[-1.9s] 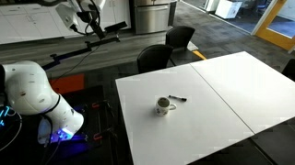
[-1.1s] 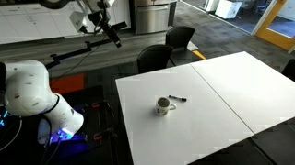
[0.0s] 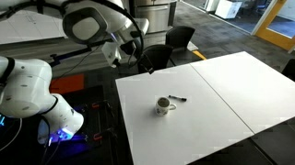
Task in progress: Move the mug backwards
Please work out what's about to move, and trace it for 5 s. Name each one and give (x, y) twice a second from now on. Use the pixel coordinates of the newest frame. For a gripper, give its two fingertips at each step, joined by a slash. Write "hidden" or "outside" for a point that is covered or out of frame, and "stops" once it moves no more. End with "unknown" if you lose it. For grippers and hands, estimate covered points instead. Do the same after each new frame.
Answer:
gripper: (152, 72)/(143, 63) (155, 87)/(149, 76) (156, 96)/(151, 85) (161, 101)/(155, 89) (163, 104)/(157, 92) (164, 104)/(158, 93) (169, 105)/(163, 93) (167, 109)/(162, 98) (167, 112)/(162, 101) (169, 114)/(164, 104) (172, 114)/(167, 104)

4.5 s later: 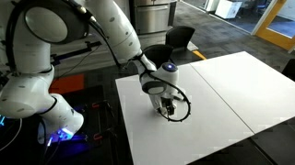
white patterned mug: (164, 106) (164, 106) (164, 106) (165, 106) (167, 107) (176, 109) (185, 111) (193, 113) (198, 114) stops
gripper: (169, 114)/(164, 103) (172, 114)/(167, 104) (172, 112)/(168, 105) (170, 110)/(169, 109) (172, 111)/(171, 110) (179, 114)/(179, 112) (189, 115)/(189, 114) (199, 117)/(199, 116) (202, 119)/(201, 118) (203, 120)/(202, 119) (204, 121)/(203, 119)

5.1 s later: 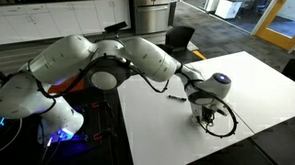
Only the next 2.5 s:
gripper: (204, 121)/(204, 119) (208, 122)/(206, 114) (209, 119)/(206, 111) (205, 111)/(202, 102) (187, 99)/(183, 88) (164, 91)/(161, 79)

